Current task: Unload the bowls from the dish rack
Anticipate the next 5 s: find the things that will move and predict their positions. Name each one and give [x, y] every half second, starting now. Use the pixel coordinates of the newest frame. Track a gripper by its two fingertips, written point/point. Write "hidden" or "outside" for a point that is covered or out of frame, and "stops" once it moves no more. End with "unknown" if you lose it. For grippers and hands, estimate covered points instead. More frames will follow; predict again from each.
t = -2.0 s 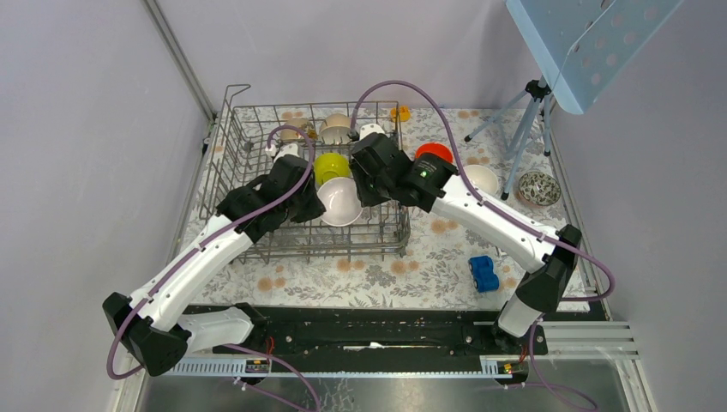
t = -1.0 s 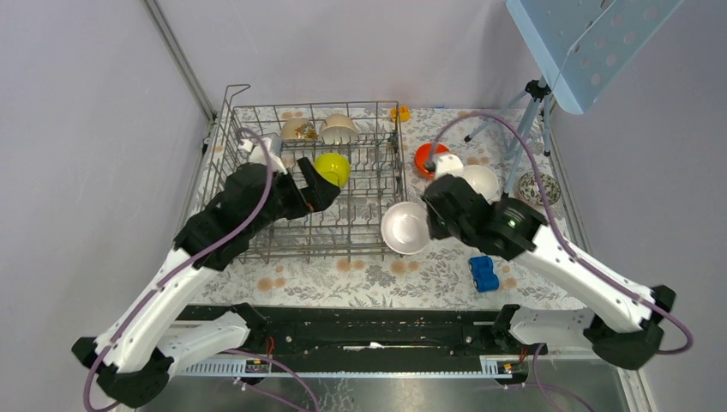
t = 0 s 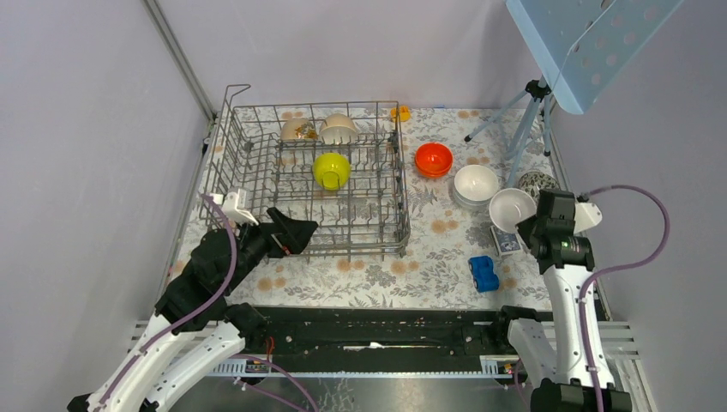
white bowl: [512, 211] hidden hidden [557, 233] [554, 234] [554, 234] [554, 234] [554, 234] [554, 234] [554, 234] hidden
robot's left gripper: [291, 224]/[316, 221] [297, 225]/[322, 218] [302, 220]/[326, 213] [302, 220]/[326, 212] [303, 218]/[328, 210] [304, 217]/[328, 209] [304, 217]/[328, 209] [298, 221]/[323, 216] [283, 217]/[314, 213] [274, 214]/[306, 210] [257, 224]/[289, 217]
robot's right gripper: [526, 228]/[526, 228] [552, 248]/[552, 248] [565, 258]/[565, 258] [564, 253]/[564, 253] [558, 253]/[558, 253] [558, 250]/[558, 255] [554, 231]/[556, 260] [514, 189]/[531, 216] [415, 223]/[442, 226] [403, 191]/[433, 193] [399, 155]/[418, 157]

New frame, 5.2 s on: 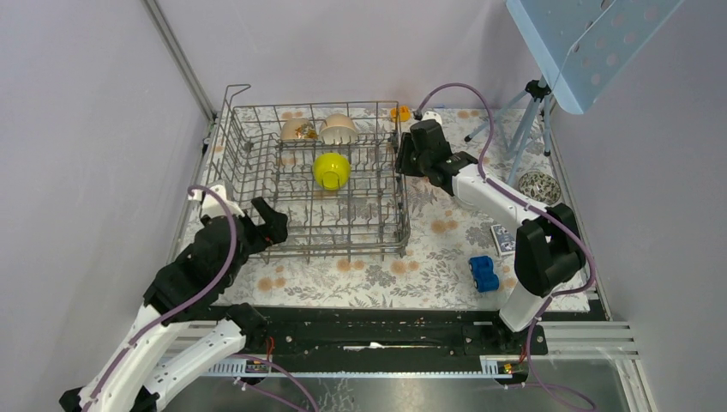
wire dish rack: [309, 180] [309, 183] [308, 186] [307, 188] [306, 188] [305, 186] [304, 185] [303, 181] [299, 178] [294, 178] [291, 179]
plain beige bowl: [337, 129] [341, 133] [344, 137] [345, 140] [344, 139] [345, 138] [346, 137] [349, 135] [350, 136] [347, 139] [348, 143]
beige floral bowl: [299, 131] [302, 134] [305, 137] [306, 139] [304, 138] [306, 136] [308, 134] [312, 129] stops
robot's left gripper: [252, 225]/[285, 215] [243, 215]/[276, 202] [251, 209]/[283, 197] [263, 245]/[285, 219] [275, 268]/[291, 243] [286, 244]/[289, 238] [275, 239]/[279, 234] [266, 228]/[271, 223] [245, 223]/[250, 219] [228, 218]/[231, 215] [224, 216]/[229, 211]
robot's right gripper: [397, 164]/[406, 165] [399, 184]/[399, 184] [397, 199]/[397, 199] [397, 200]/[397, 200] [395, 199]/[395, 199] [393, 199]/[393, 199] [384, 210]/[394, 215] [392, 191]/[420, 195] [402, 151]/[428, 154] [393, 136]/[412, 136] [400, 148]/[409, 149]

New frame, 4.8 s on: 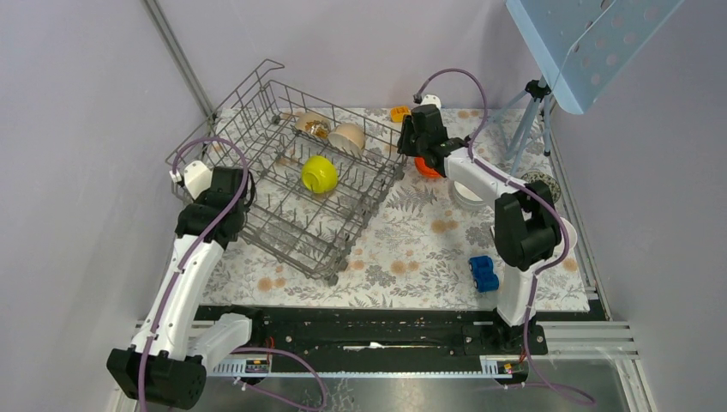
wire dish rack: [291, 178] [291, 182] [295, 183] [298, 179] [301, 173] [298, 172] [294, 172] [291, 172] [288, 171] [282, 170] [278, 170]
yellow-green bowl: [319, 175] [320, 183] [322, 185] [324, 181] [325, 178] [319, 179] [315, 181] [311, 184] [307, 184] [301, 184] [296, 186]
plain beige bowl: [346, 140] [352, 149] [359, 155] [365, 156] [369, 156] [365, 158] [361, 162] [358, 167] [356, 170] [351, 173] [346, 175]
beige floral bowl: [315, 126] [321, 132] [330, 134] [338, 132] [346, 130] [344, 132] [343, 135] [341, 138] [339, 140] [336, 142] [334, 145]
robot's left gripper: [226, 216]/[228, 213] [218, 220]/[235, 206] [216, 210]/[217, 209] [213, 195]/[213, 195] [209, 177]/[219, 171] [206, 171]/[234, 146] [211, 187]/[239, 162] [242, 204]/[270, 186] [259, 218]/[286, 205] [276, 212]/[300, 198] [303, 198]/[325, 184]
robot's right gripper: [399, 145]/[408, 145] [402, 161]/[410, 163] [406, 171]/[414, 174] [405, 178]/[413, 181] [402, 183]/[412, 186] [394, 188]/[405, 192] [382, 204]/[409, 205] [370, 181]/[398, 177] [367, 206]/[388, 206] [348, 214]/[369, 217] [354, 215]/[382, 215]

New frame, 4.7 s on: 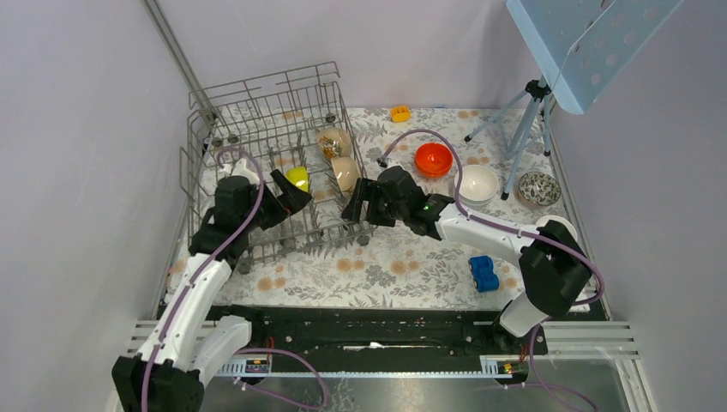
plain beige bowl: [346, 175] [346, 175] [346, 175] [346, 175] [346, 175] [346, 176] [343, 178] [339, 181] [337, 180] [332, 178] [329, 167]
robot's left gripper: [286, 210]/[310, 195] [316, 186]/[337, 171] [324, 175]/[340, 160] [336, 175]/[347, 163] [344, 174]/[348, 168] [344, 170]/[346, 167] [340, 172]/[341, 169] [337, 169]/[337, 168] [335, 169]/[335, 169] [330, 167]/[330, 167] [325, 153]/[325, 153]
robot's right gripper: [343, 215]/[366, 218] [370, 219]/[398, 215] [384, 243]/[406, 235] [384, 244]/[402, 236] [386, 248]/[403, 240] [386, 248]/[402, 240] [386, 248]/[402, 240] [371, 220]/[394, 216] [361, 198]/[379, 200] [362, 198]/[370, 199] [360, 196]/[379, 199]

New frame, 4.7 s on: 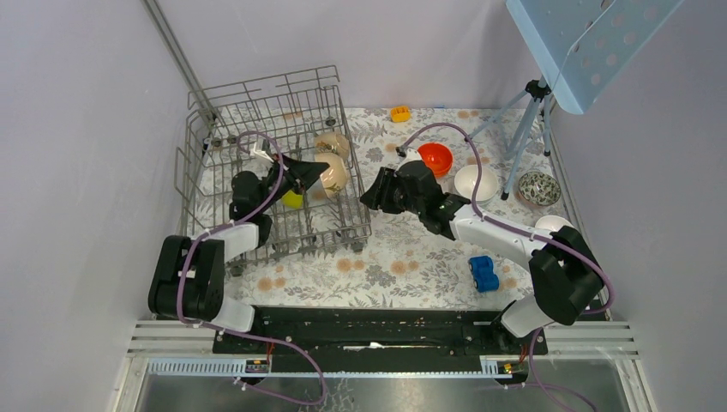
plain beige bowl: [329, 174] [329, 160] [328, 157] [327, 191] [340, 197] [372, 216] [381, 261] [382, 281] [382, 292] stops
robot's left gripper: [327, 163]/[327, 163] [321, 142]/[321, 142] [332, 148]/[332, 148] [335, 199]/[335, 199] [343, 214]/[343, 214] [390, 245]/[390, 246] [379, 290]/[379, 290] [370, 315]/[370, 316] [371, 320]/[371, 320] stops
robot's right gripper: [362, 198]/[374, 199] [355, 192]/[377, 195] [370, 177]/[394, 176] [398, 208]/[422, 204] [407, 217]/[433, 211] [424, 215]/[453, 212] [422, 223]/[448, 217] [406, 251]/[429, 241] [399, 273]/[415, 263] [395, 285]/[405, 277] [396, 286]/[404, 281]

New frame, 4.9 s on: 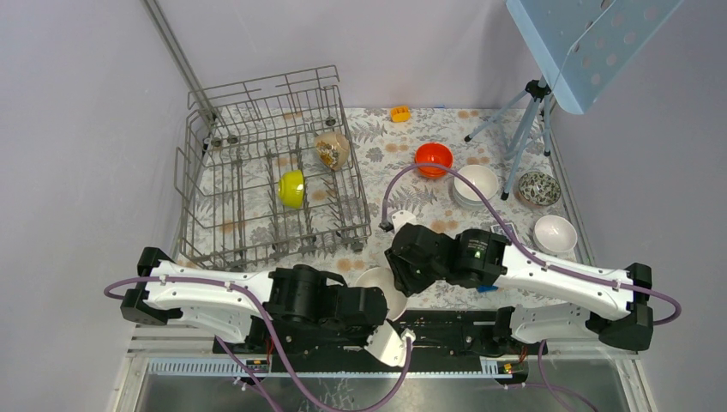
plain beige bowl: [381, 294] [391, 288] [401, 281] [406, 274] [403, 267] [402, 268] [402, 272] [401, 277] [399, 280] [397, 284] [404, 278]
robot's left gripper: [371, 321]/[371, 322] [377, 313]/[372, 325] [378, 265]/[383, 310] [362, 250]/[396, 265] [358, 259]/[392, 251] [373, 260]/[383, 258] [382, 270]/[383, 270] [381, 276]/[381, 276] [379, 277]/[380, 277] [376, 280]/[377, 280] [373, 278]/[396, 274]
robot's right gripper: [396, 286]/[403, 280] [399, 282]/[399, 282] [415, 272]/[415, 272] [427, 265]/[427, 265] [422, 262]/[422, 262] [423, 263]/[423, 263] [425, 267]/[425, 267] [416, 264]/[433, 262] [419, 266]/[428, 264] [419, 271]/[419, 271] [430, 274]/[430, 274]

